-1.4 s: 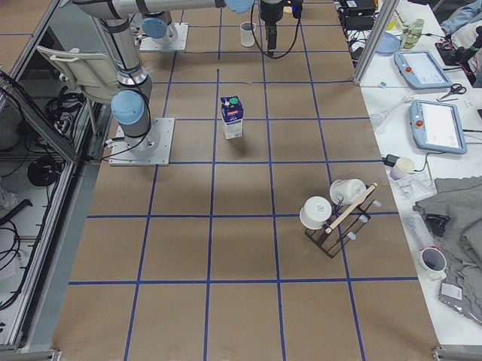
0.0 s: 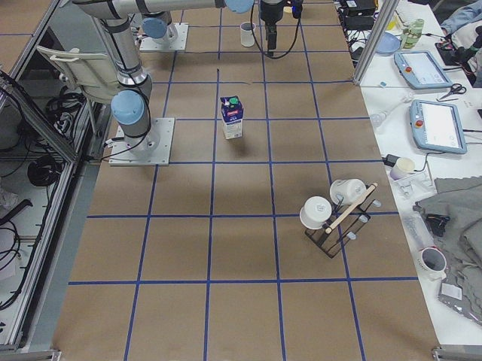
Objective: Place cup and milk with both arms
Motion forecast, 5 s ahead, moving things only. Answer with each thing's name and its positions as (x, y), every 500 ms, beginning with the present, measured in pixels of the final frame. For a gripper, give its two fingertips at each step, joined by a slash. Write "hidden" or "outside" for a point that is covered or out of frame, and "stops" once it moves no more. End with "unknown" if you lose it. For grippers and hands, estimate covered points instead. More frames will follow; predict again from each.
blue and white milk carton: (232, 117) (232, 117) (232, 117) (232, 117) (232, 117) (232, 117) (232, 117) (232, 117) (232, 117) (246, 115) (261, 111)
right gripper: (271, 56)/(271, 50) (271, 56)/(271, 50) (271, 56)/(271, 50) (271, 58)/(271, 52) (269, 63)/(269, 57) (263, 73)/(262, 67) (252, 89)/(249, 84) (242, 105)/(237, 99) (235, 109)/(231, 102) (247, 105)/(244, 98) (260, 99)/(258, 94)

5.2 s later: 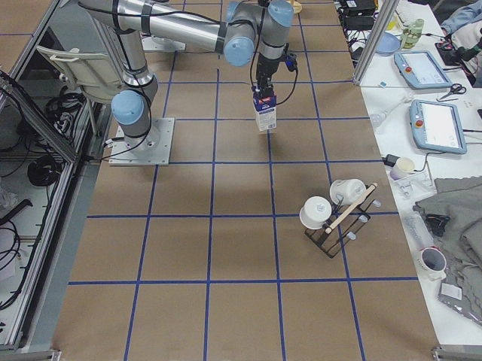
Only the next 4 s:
blue and white milk carton: (265, 111) (272, 102) (279, 94) (286, 86) (282, 82) stops
right gripper: (264, 98)/(263, 92) (271, 90)/(270, 85) (278, 82)/(277, 77) (285, 74)/(284, 69) (282, 70)/(281, 65) (279, 67)/(278, 61) (279, 65)/(278, 60) (278, 62)/(277, 56) (273, 56)/(273, 50)

